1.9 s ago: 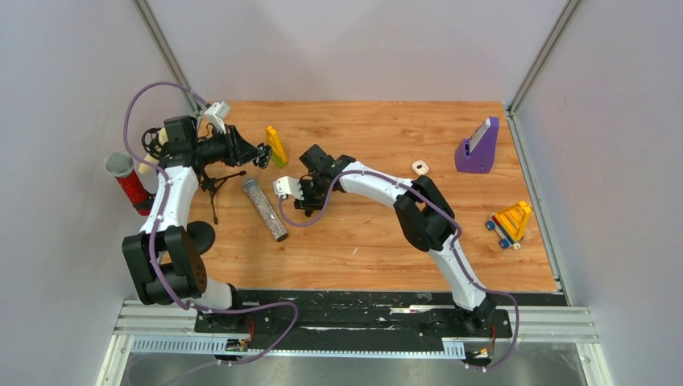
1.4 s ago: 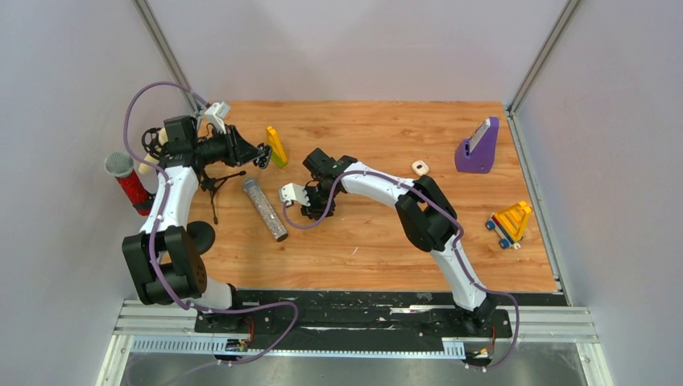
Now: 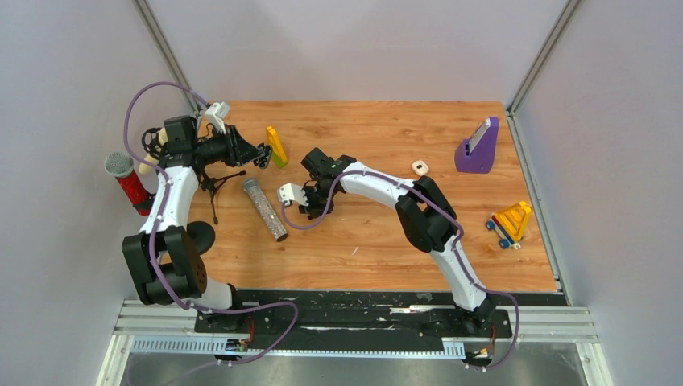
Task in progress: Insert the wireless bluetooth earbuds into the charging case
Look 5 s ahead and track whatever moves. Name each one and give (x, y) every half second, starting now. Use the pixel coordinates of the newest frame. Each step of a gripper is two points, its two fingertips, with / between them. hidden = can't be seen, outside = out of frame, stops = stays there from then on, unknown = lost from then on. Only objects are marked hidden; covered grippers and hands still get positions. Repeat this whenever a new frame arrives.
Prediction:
black earbud charging case: (263, 156) (263, 156) (258, 165) (291, 162) (301, 163) stops
robot's left gripper: (259, 152)/(262, 152) (259, 152)/(262, 152) (254, 162)/(258, 161) (287, 158)/(292, 157) (297, 159)/(302, 157) stops
robot's right gripper: (315, 217)/(314, 213) (313, 215)/(313, 214) (315, 195)/(315, 194) (313, 178)/(314, 177) (311, 171)/(312, 170) stops

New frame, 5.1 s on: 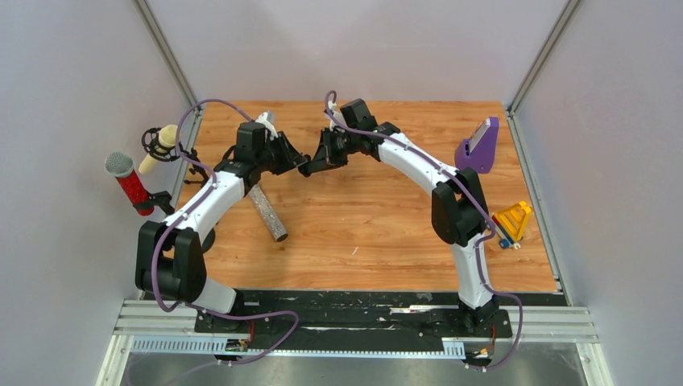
black earbud charging case: (305, 165) (305, 165) (305, 165) (305, 165) (310, 163) (335, 166) (360, 172) (373, 185) (380, 200) stops
robot's left gripper: (301, 162)/(305, 160) (301, 162)/(305, 160) (301, 162)/(306, 160) (302, 162)/(306, 160) (304, 160)/(308, 158) (326, 152)/(329, 152) (357, 164)/(359, 164) (377, 184)/(378, 186) (380, 194)/(382, 197) stops
robot's right gripper: (311, 168)/(312, 168) (310, 168)/(312, 169) (309, 169)/(312, 169) (308, 169)/(312, 170) (311, 168)/(320, 166) (358, 179)/(363, 166) (381, 158)/(396, 137) (393, 188)/(397, 158) (393, 212)/(390, 179) (392, 212)/(387, 184) (389, 214)/(385, 192)

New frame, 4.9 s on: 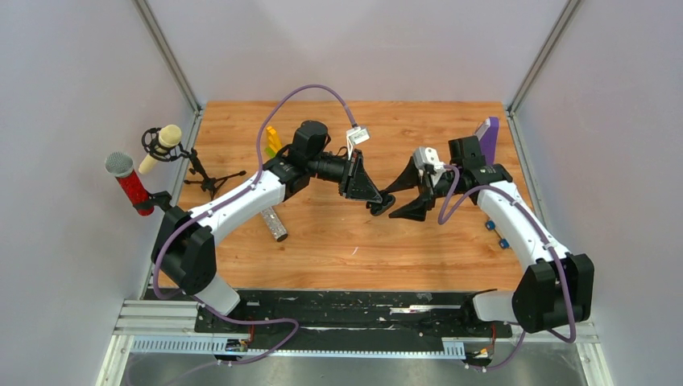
black earbud charging case: (381, 204) (381, 204) (381, 206) (379, 204) (377, 201) (374, 193) (371, 185) (363, 174) stops
robot's left gripper: (381, 197)/(382, 200) (381, 197)/(382, 200) (382, 197)/(383, 200) (382, 198)/(383, 201) (381, 195)/(384, 202) (377, 191)/(382, 198) (339, 147)/(350, 158) (335, 144)/(347, 155) stops
robot's right gripper: (389, 214)/(385, 191) (387, 210)/(385, 199) (388, 212)/(385, 199) (388, 210)/(385, 201) (385, 201)/(382, 193) (381, 195)/(379, 189) (376, 184)/(377, 180) (366, 170)/(369, 169) (365, 170)/(369, 170) (365, 169)/(372, 170) (366, 164)/(384, 163)

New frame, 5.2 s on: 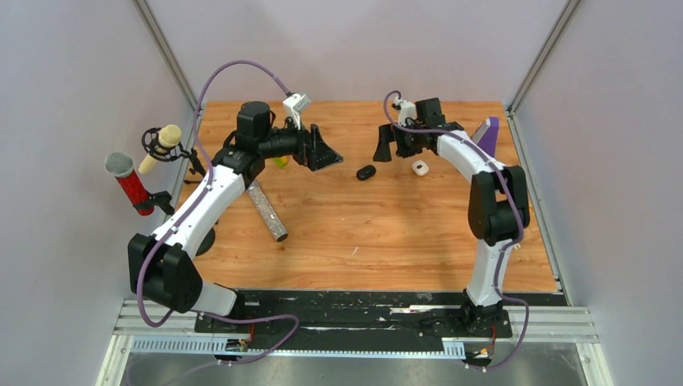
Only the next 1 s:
robot's left gripper: (326, 146)/(341, 157) (276, 142)/(301, 157) (211, 185)/(246, 201)
robot's right gripper: (375, 158)/(397, 153) (417, 159)/(448, 146) (464, 197)/(508, 181)

